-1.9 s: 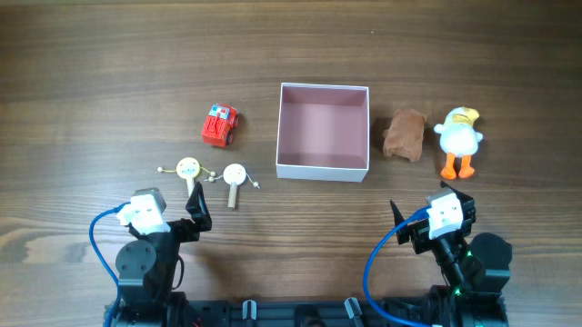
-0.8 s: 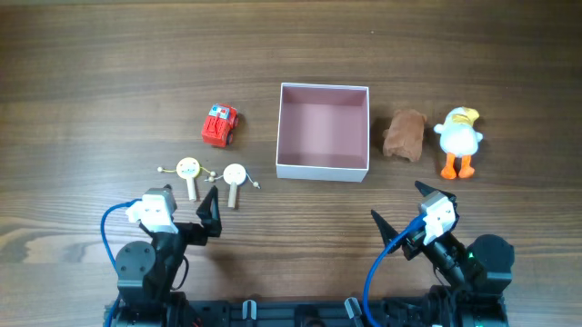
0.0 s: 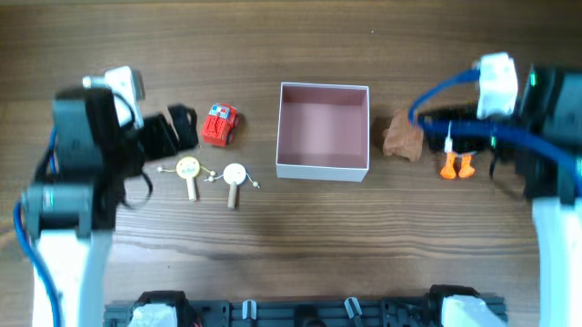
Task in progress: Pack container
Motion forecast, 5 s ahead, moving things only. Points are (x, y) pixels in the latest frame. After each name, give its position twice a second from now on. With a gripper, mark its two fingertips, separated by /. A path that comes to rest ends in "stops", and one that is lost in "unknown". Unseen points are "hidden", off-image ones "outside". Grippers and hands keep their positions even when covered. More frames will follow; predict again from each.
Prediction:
brown plush toy: (405, 135) (405, 135) (404, 136) (355, 116) (316, 112) (296, 123) stops
white plush duck: (458, 142) (458, 142) (458, 142) (458, 142) (458, 142) (458, 142) (458, 142) (455, 143) (401, 90) (336, 130) (337, 133)
robot's right gripper: (422, 123)/(474, 115) (402, 109)/(442, 123) (394, 130)/(411, 137) (386, 102)/(401, 105) (290, 108)/(318, 113) (284, 101)/(322, 103) (449, 83)/(494, 106) (441, 128)/(467, 140) (395, 95)/(406, 98) (332, 119)/(344, 121) (324, 112)/(365, 110)

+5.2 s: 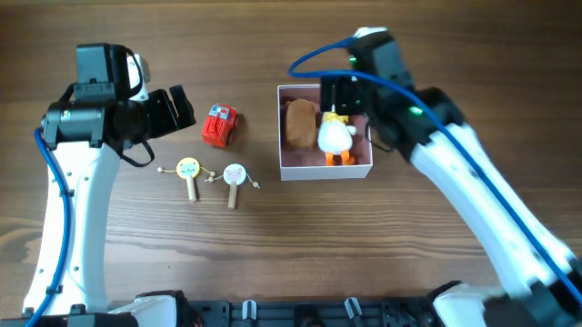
red toy truck: (220, 125) (220, 125) (220, 125) (220, 125) (220, 125) (217, 135) (320, 96) (327, 148) (312, 153) (308, 155) (307, 156)
robot's left gripper: (147, 127)/(192, 111) (151, 130)/(196, 114) (151, 118)/(196, 104) (194, 116)/(233, 123) (204, 136)/(234, 145) (208, 151)/(224, 155) (300, 103)/(317, 119) (314, 142)/(322, 162) (296, 128)/(312, 167) (281, 109)/(310, 149) (188, 157)/(231, 157)
robot's right gripper: (337, 80)/(388, 79) (449, 98)/(487, 130) (454, 94)/(488, 128) (456, 87)/(490, 121) stops

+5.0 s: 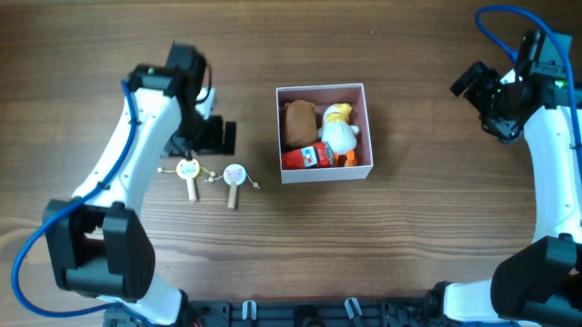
yellow rattle drum: (188, 175) (188, 175) (188, 175) hidden (195, 118) (339, 73) (342, 102) stops
robot's left gripper: (188, 157)/(231, 157) (190, 195)/(225, 191) (193, 193)/(218, 189) (199, 201)/(207, 200) (199, 161)/(200, 161) (325, 113)/(329, 114) (316, 108)/(329, 120) (240, 151)/(281, 176) (218, 205)/(249, 208) (230, 201)/(237, 201) (243, 149)/(245, 149)

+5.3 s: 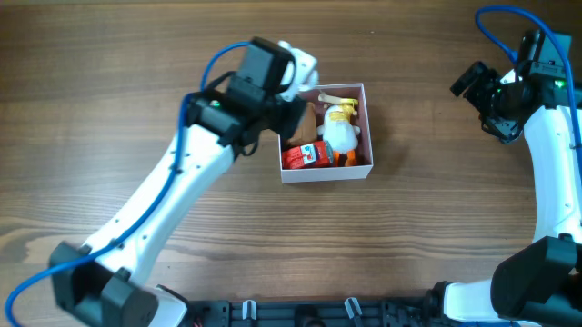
white rattle drum: (301, 85) (325, 102) (336, 111) stops
robot's left gripper: (292, 102)/(293, 103) (317, 110)/(336, 142) (259, 98)/(302, 128) (116, 144)/(172, 130) (110, 146)/(165, 130) (110, 146)/(166, 130) (110, 146)/(166, 130) (110, 146)/(166, 130) (110, 146)/(166, 130) (78, 151)/(140, 127) (131, 174)/(184, 167)
robot's right gripper: (456, 87)/(490, 120) (456, 87)/(490, 120) (456, 87)/(490, 120) (456, 87)/(490, 121) (438, 81)/(476, 111) (453, 109)/(503, 128) (431, 181)/(477, 193) (423, 186)/(466, 197) stops

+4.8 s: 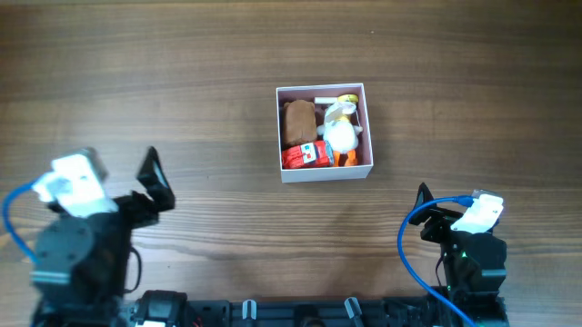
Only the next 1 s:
robot's left gripper: (93, 156)/(155, 144) (150, 190)/(198, 186) (168, 197)/(213, 196)

